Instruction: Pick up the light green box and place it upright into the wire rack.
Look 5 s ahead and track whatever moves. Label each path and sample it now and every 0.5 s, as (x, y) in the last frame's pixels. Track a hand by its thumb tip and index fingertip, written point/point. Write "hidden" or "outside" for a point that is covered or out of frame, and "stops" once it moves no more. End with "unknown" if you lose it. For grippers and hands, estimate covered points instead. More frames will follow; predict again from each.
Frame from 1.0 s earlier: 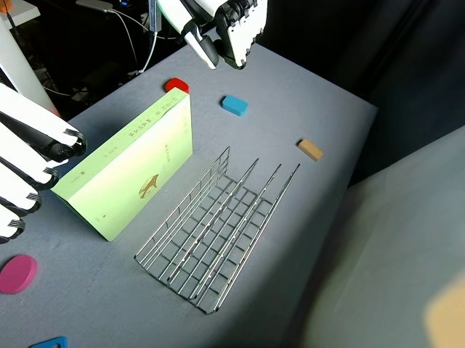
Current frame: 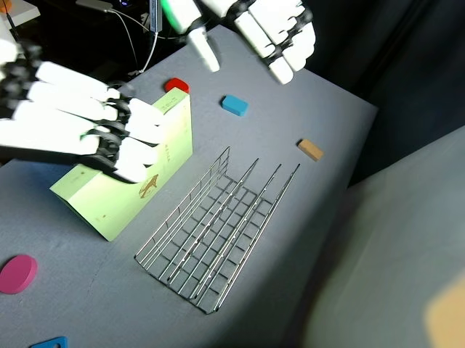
light green box: (129, 164) (129, 164) (129, 164) (128, 163) (127, 163) (126, 162) (121, 159) (115, 152) (116, 138) (131, 132) (153, 138)
left robot hand: (91, 109)/(161, 117) (102, 111)/(174, 110) (105, 112)/(169, 109) (110, 116)/(167, 114) (115, 119)/(166, 119) (120, 122)/(164, 125) (119, 122)/(159, 126) (114, 112)/(155, 118) (109, 87)/(157, 92) (122, 74)/(176, 74) (145, 84)/(201, 79)
right robot hand: (215, 70)/(286, 81) (233, 63)/(301, 73) (241, 58)/(307, 67) (242, 57)/(309, 66) (243, 56)/(310, 64) (244, 54)/(312, 62) (244, 53)/(312, 60) (242, 53)/(310, 60) (240, 53)/(308, 60) stops

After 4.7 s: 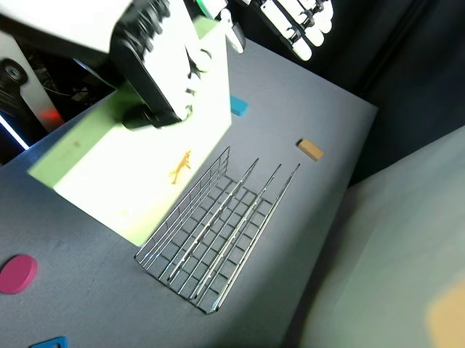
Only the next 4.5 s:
light green box: (141, 132) (162, 143) (183, 153) (193, 165) (195, 180) (192, 200) (197, 197) stops
left robot hand: (132, 74)/(187, 71) (154, 91)/(211, 85) (176, 108)/(234, 98) (191, 124)/(245, 115) (198, 141)/(246, 137) (198, 163)/(240, 167) (193, 161)/(257, 167) (148, 157)/(211, 161) (94, 152)/(149, 155) (62, 149)/(113, 151)
right robot hand: (241, 51)/(307, 59) (239, 52)/(304, 59) (238, 53)/(302, 60) (240, 54)/(304, 63) (243, 59)/(307, 70) (238, 74)/(301, 88) (225, 82)/(289, 97) (215, 82)/(271, 93) (206, 80)/(252, 86) (200, 80)/(240, 82)

